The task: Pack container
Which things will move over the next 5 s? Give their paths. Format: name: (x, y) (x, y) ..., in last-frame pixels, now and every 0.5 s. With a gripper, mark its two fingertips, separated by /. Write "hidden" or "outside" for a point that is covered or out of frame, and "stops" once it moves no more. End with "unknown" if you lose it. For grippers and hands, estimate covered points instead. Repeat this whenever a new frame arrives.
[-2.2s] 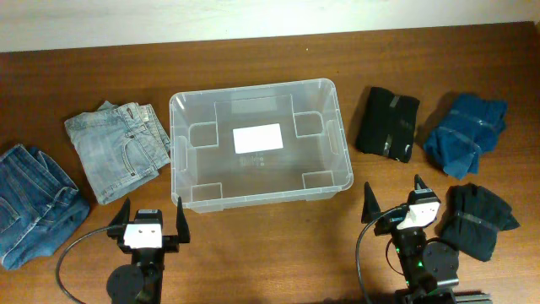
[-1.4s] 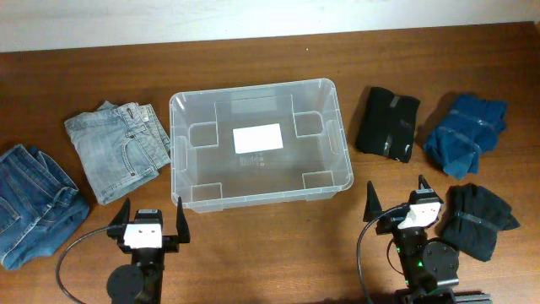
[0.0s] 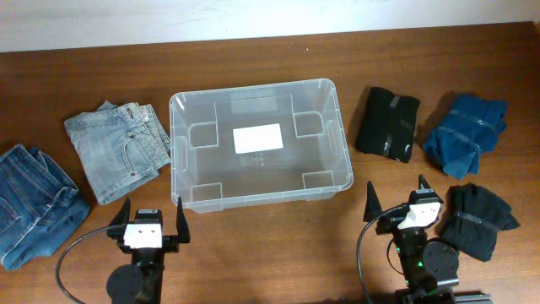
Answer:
robot's left gripper: (130, 199)/(178, 199) (130, 199)/(178, 199) (130, 199)/(178, 199) (130, 199)/(178, 199) (130, 199)/(178, 199) (130, 199)/(178, 199) (130, 199)/(178, 199) (130, 196)/(178, 196) (87, 179)/(153, 182) (78, 82)/(144, 96) (47, 106)/(103, 89)

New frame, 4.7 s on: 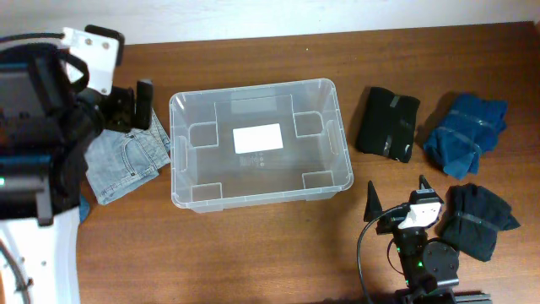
light blue folded jeans: (118, 149) (118, 149) (118, 149) (118, 149) (118, 149) (120, 149) (121, 149) (121, 149) (125, 140) (137, 99) (148, 59)
robot's left gripper: (85, 75)/(147, 86) (47, 115)/(98, 96) (59, 135)/(102, 116) (76, 155)/(113, 136) (77, 162)/(113, 143) (84, 171)/(117, 152) (91, 169)/(117, 154) (98, 167)/(115, 156) (105, 166)/(109, 163) (73, 123)/(79, 120) (131, 54)/(137, 51)

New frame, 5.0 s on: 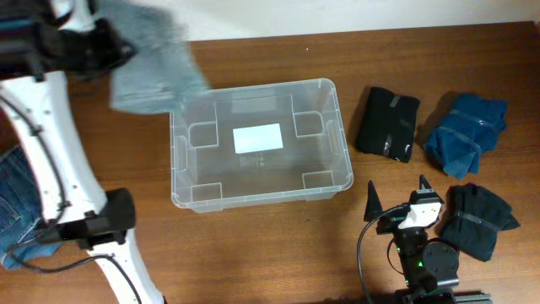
light blue folded jeans: (148, 59) (249, 71) (300, 96) (304, 112) (299, 115) (285, 110) (237, 83) (215, 110) (258, 131) (258, 147) (245, 152)
robot's left gripper: (131, 54)/(137, 51) (246, 60)/(254, 58) (303, 87)/(311, 86) (296, 102)/(304, 101) (290, 107)/(298, 107) (280, 100)/(288, 99) (205, 94)/(216, 94) (229, 118)/(237, 117) (259, 128)/(265, 129) (242, 148)/(248, 147) (220, 157)/(226, 155)

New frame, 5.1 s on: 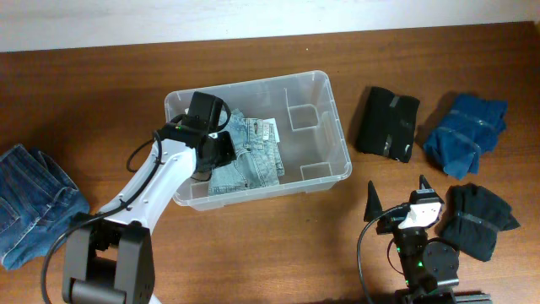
light blue folded jeans: (242, 153) (234, 154) (234, 154) (233, 154) (231, 153) (229, 153) stops
robot's left gripper: (217, 157)/(224, 154) (181, 159)/(219, 150) (208, 147)/(208, 147) (217, 162)/(217, 162) (201, 166)/(201, 166) (196, 150)/(196, 150) (208, 169)/(208, 169) (194, 191)/(194, 191) (194, 207)/(194, 207) (193, 207)/(193, 207) (162, 196)/(162, 196)

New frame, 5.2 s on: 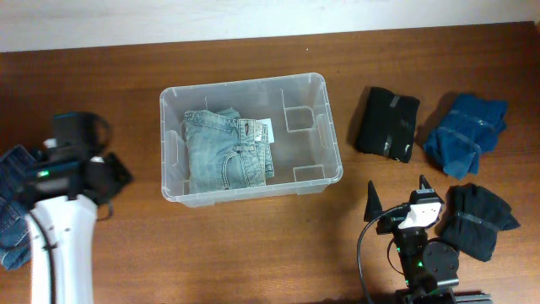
dark blue folded jeans: (32, 206) (32, 206) (32, 205) (35, 201) (47, 193) (66, 183) (85, 173) stops
robot's left gripper: (109, 187)/(109, 187) (4, 192)/(4, 192) (11, 214)/(11, 214) (29, 216)/(29, 216) (63, 191)/(63, 191) (101, 173)/(101, 173) (65, 181)/(65, 181) (53, 205)/(53, 205) (51, 201)/(51, 201) (46, 175)/(46, 175) (58, 206)/(66, 186)

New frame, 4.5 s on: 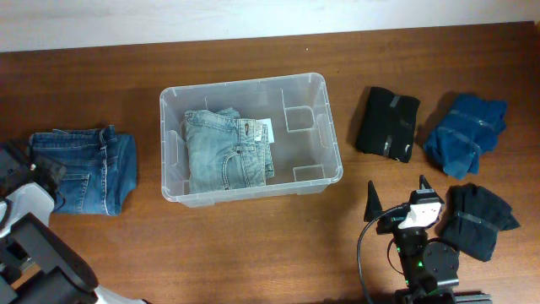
light blue folded jeans: (227, 151) (227, 151) (227, 151) (227, 151) (227, 151) (227, 151) (227, 151) (227, 151) (227, 151) (230, 152) (244, 155)
dark blue folded jeans: (83, 171) (82, 171) (82, 171) (82, 169) (82, 167) (71, 176) (72, 155) (125, 85) (270, 81) (307, 114) (327, 135)
clear plastic bin: (250, 139) (250, 139) (250, 139) (250, 139) (250, 139) (250, 139) (250, 139) (250, 139) (250, 139) (253, 140) (268, 145)
robot's left gripper: (46, 175)/(46, 175) (58, 206)/(66, 186) (86, 218)/(96, 179) (96, 212)/(106, 178) (99, 197)/(99, 194) (80, 201)/(82, 197) (61, 163)/(64, 158) (109, 82)/(113, 79) (266, 90)/(270, 91) (285, 113)/(289, 114) (310, 148)/(314, 150)

